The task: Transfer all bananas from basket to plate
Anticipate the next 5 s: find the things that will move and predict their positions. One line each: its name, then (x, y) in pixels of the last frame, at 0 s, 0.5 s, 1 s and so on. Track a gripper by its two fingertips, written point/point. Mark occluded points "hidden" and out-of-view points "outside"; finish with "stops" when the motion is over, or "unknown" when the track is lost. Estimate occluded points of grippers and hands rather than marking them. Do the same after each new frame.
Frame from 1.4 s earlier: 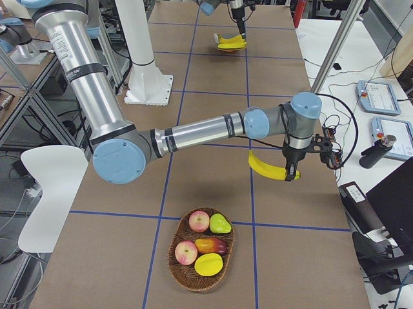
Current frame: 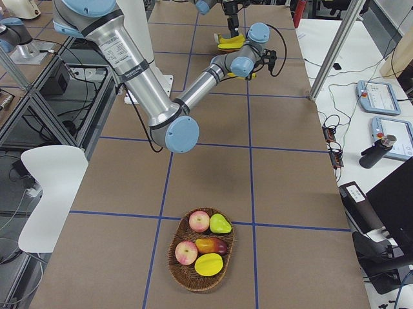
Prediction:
yellow banana: (241, 74) hidden hidden hidden hidden (231, 57) stops
robot's left gripper: (233, 37)/(236, 36) (230, 37)/(232, 36) (229, 38)/(231, 36) (226, 41)/(229, 39) (223, 45)/(228, 43) (223, 49)/(229, 47) (222, 52)/(227, 50) (221, 54)/(226, 53) (218, 57)/(222, 56) (217, 59)/(220, 58) (217, 61)/(219, 60)
robot's right gripper: (249, 73)/(248, 79) (239, 65)/(238, 71) (235, 63)/(235, 69) (235, 61)/(235, 67) (237, 58)/(237, 64) (236, 55)/(236, 61) stops

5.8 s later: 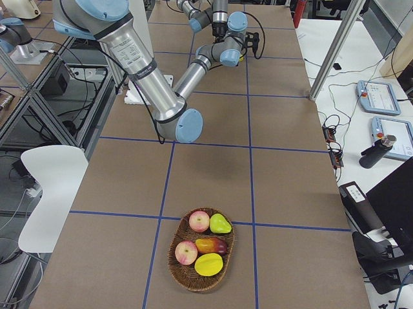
yellow banana: (230, 57) (232, 50) (233, 43) (233, 37) (233, 32) (234, 28) (233, 28) (233, 29) (233, 31) (232, 33) (232, 35)
robot's left gripper: (217, 61)/(219, 60) (217, 61)/(219, 61) (223, 54)/(227, 54) (230, 34)/(233, 34) (227, 28)/(230, 29) (225, 29)/(228, 30) (225, 30)/(227, 31) (225, 31)/(227, 32) (224, 32)/(227, 33) stops
robot's right gripper: (237, 48)/(235, 62) (243, 46)/(241, 62) (256, 55)/(252, 72) (259, 66)/(256, 83) (259, 70)/(256, 86) stops

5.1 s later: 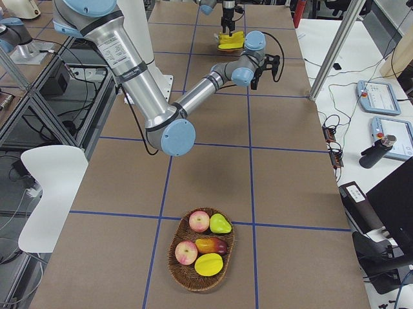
robot's left gripper: (223, 32)/(229, 35) (225, 31)/(231, 34) (235, 20)/(238, 23) (242, 6)/(243, 12) outside/(240, 1) outside outside stops
robot's right gripper: (258, 72)/(255, 87) (260, 72)/(257, 88) (267, 96)/(267, 112) (261, 142)/(266, 159) (244, 180)/(249, 201) (229, 197)/(230, 221) (223, 204)/(222, 229) (222, 204)/(220, 228) (227, 196)/(223, 219) stops

